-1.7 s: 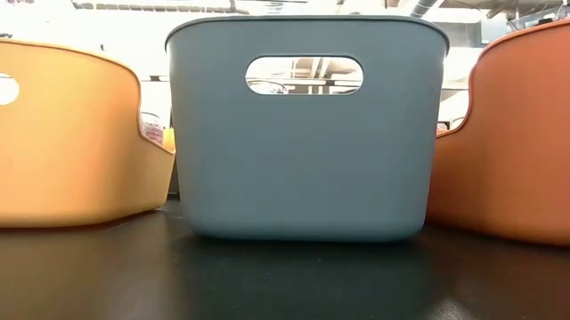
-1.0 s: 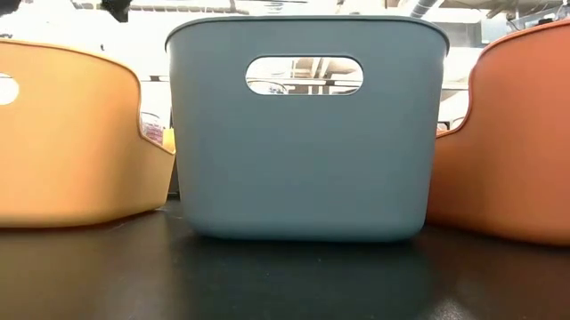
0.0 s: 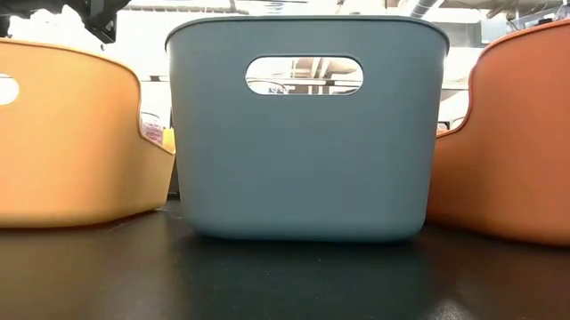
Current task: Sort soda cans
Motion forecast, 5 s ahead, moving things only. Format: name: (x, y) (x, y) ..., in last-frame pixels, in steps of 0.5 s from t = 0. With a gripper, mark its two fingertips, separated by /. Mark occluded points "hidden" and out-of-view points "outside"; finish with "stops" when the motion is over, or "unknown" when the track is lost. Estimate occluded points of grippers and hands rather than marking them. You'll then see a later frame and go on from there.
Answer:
white and blue soda can: hidden hidden hidden hidden (420, 0) (387, 30) (443, 38) (439, 92) (434, 142) (432, 145) (431, 148)
right gripper: outside outside outside outside outside (363, 22)/(401, 13) (419, 16)/(463, 2) (417, 60)/(470, 52) (414, 111)/(460, 107) (411, 103)/(455, 98) (407, 94)/(450, 89)

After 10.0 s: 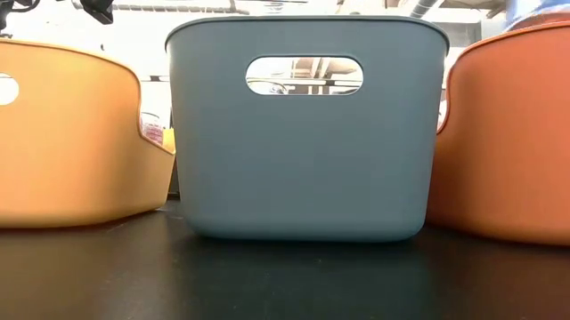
orange plastic bin: (509, 135) (512, 135) (518, 136) (524, 138) stops
right gripper: outside outside (491, 127)/(537, 130) (494, 138)/(550, 140) (494, 108)/(550, 110) (517, 60)/(566, 60) outside outside outside outside outside

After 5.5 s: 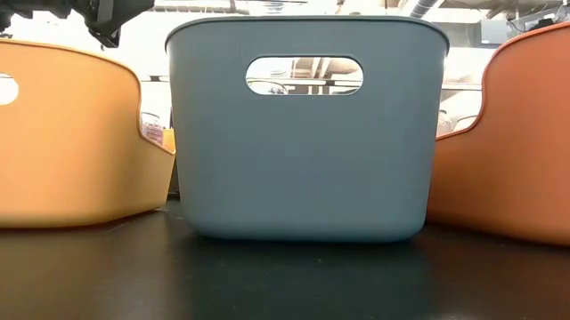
silver and teal soda can: hidden hidden hidden hidden (349, 89) (338, 110) (330, 132) stops
right gripper: outside outside outside outside (355, 75)/(352, 71) (332, 108)/(343, 101) (326, 107)/(344, 96) (337, 52)/(335, 78) outside outside outside

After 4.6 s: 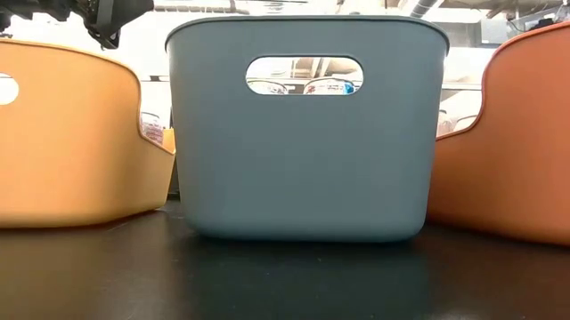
left gripper: (154, 8)/(143, 4) (156, 8)/(147, 6) (167, 6)/(158, 4) outside outside outside outside outside outside outside outside

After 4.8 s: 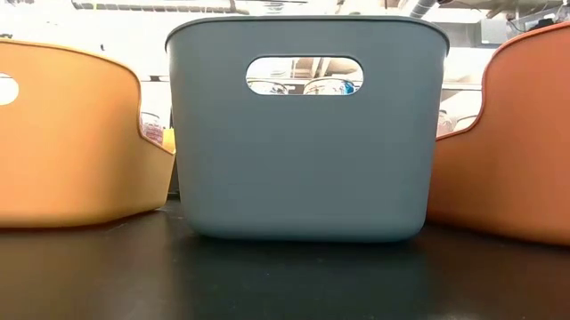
yellow plastic bin: (69, 137) (69, 137) (69, 137) (68, 137) (63, 138) (53, 139) stops
left gripper: outside outside outside outside (15, 82)/(45, 82) (19, 115)/(60, 111) (13, 120)/(62, 116) outside outside outside outside

